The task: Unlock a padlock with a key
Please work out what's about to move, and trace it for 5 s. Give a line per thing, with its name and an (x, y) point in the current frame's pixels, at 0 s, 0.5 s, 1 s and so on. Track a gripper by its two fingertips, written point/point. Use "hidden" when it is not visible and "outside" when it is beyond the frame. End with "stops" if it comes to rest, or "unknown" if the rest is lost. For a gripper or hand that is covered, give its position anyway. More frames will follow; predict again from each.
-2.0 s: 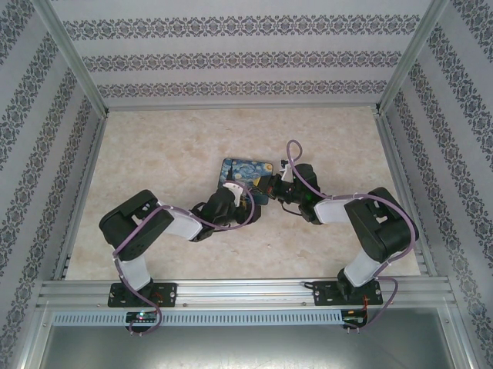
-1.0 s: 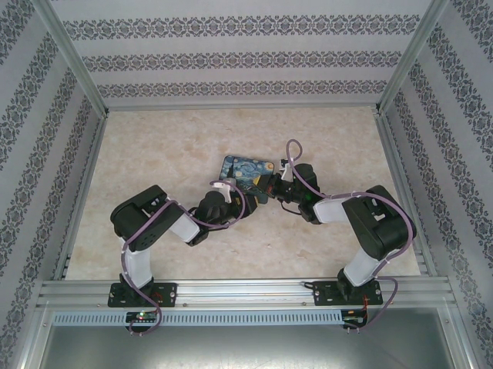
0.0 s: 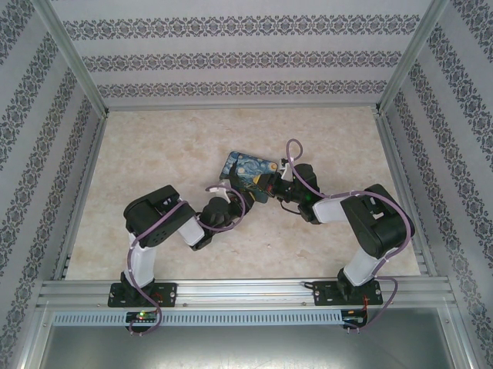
small blue padlock: hidden hidden hidden (253, 188) (253, 188) (253, 188) (252, 187) (253, 186) (255, 184) (256, 191) (257, 198)
robot's right gripper: (254, 178)/(255, 178) (255, 177)/(255, 178) (256, 175)/(257, 175) (258, 179)/(258, 179) (259, 177)/(259, 177) (258, 176)/(259, 177) (258, 176)/(258, 177) (260, 174)/(260, 175) (258, 173)/(258, 173) (261, 174)/(261, 174) (272, 202)/(272, 202)

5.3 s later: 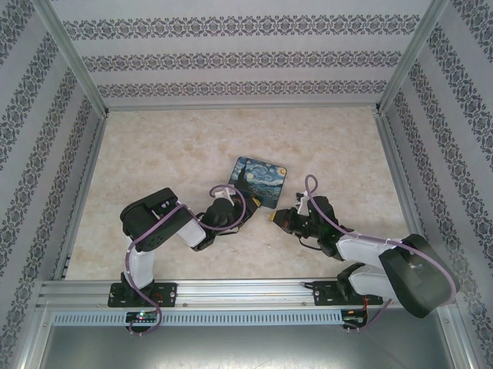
Starry Night tin box: (258, 183) (262, 185) (266, 186) (267, 187) (268, 186) (268, 186) (268, 186) (268, 186) (267, 186) (266, 183) (265, 181)
robot's right gripper: (271, 215)/(271, 215) (274, 213)/(274, 214) (277, 207)/(277, 207) (276, 210)/(277, 210) (275, 215)/(275, 216) (272, 211)/(272, 211) (271, 210)/(271, 210) (270, 209)/(271, 209) (270, 208)/(271, 209) (269, 206)/(269, 206) (268, 201)/(268, 202)

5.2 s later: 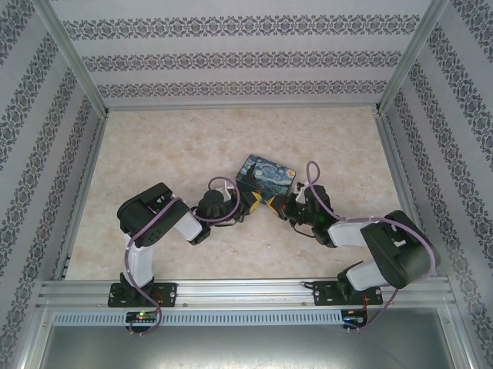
robot's right gripper: (268, 200)/(268, 200) (268, 201)/(269, 201) (269, 198)/(269, 198) (270, 196)/(271, 196) (269, 197)/(269, 197) (266, 194)/(266, 195) (264, 192)/(264, 192) (264, 192)/(270, 202) (265, 208)/(277, 206) (267, 213)/(276, 208) (262, 204)/(269, 200)

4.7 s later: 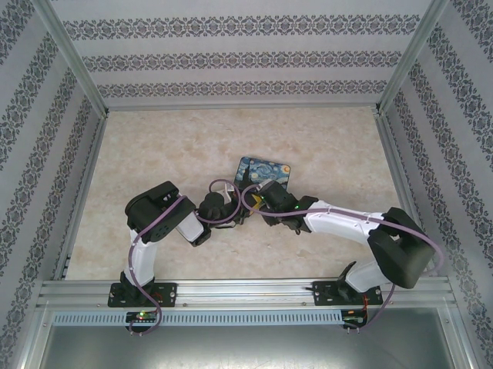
Starry Night tin box: (262, 180) (261, 179) (260, 179) (260, 179) (258, 175) (254, 170) (255, 170) (255, 171) stops
robot's left gripper: (260, 200)/(260, 199) (260, 199)/(260, 199) (259, 198)/(259, 198) (257, 205)/(259, 200) (249, 211)/(254, 201) (236, 188)/(247, 179) (216, 172)/(233, 164) (219, 173)/(237, 166) (218, 173)/(236, 166) (222, 171)/(243, 170) (223, 178)/(244, 179)
robot's right gripper: (265, 208)/(274, 203) (262, 204)/(267, 201) (258, 202)/(269, 196) (258, 207)/(274, 206) (260, 189)/(274, 192) (261, 187)/(272, 189) (260, 193)/(269, 195) (258, 191)/(265, 192) (261, 192)/(262, 192) (264, 193)/(265, 193) (266, 193)/(266, 193)

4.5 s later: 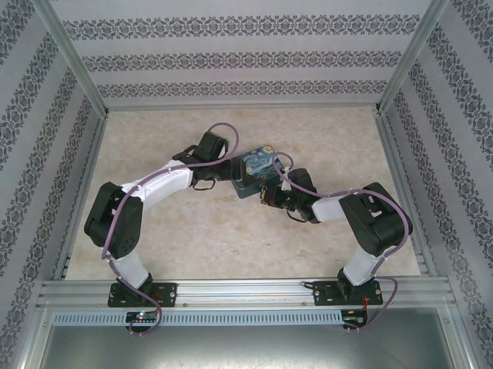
small blue padlock: (263, 194) (263, 195) (263, 196) (266, 193) (269, 187) (262, 194) (253, 203) (244, 213) (239, 219) stops
small metal key on a ring: (263, 203) (263, 203) (263, 204) (265, 201) (268, 196) (261, 203) (252, 213) (244, 223) (234, 228) stops
robot's left gripper: (222, 172)/(243, 170) (223, 178)/(244, 179) (226, 178)/(245, 179) (232, 177)/(247, 178) (235, 177)/(249, 178) (236, 176)/(250, 177) (233, 176)/(250, 178) (226, 166)/(245, 166) (205, 164)/(226, 162) (187, 163)/(214, 160) (151, 156)/(181, 151)
robot's right gripper: (264, 193)/(265, 193) (266, 193)/(266, 193) (265, 192)/(266, 192) (270, 188)/(271, 188) (272, 183)/(273, 183) (278, 173)/(278, 173) (287, 179)/(288, 179) (251, 210)/(251, 211) (232, 218)/(239, 220) (279, 179)/(298, 188) (334, 155)/(362, 166)

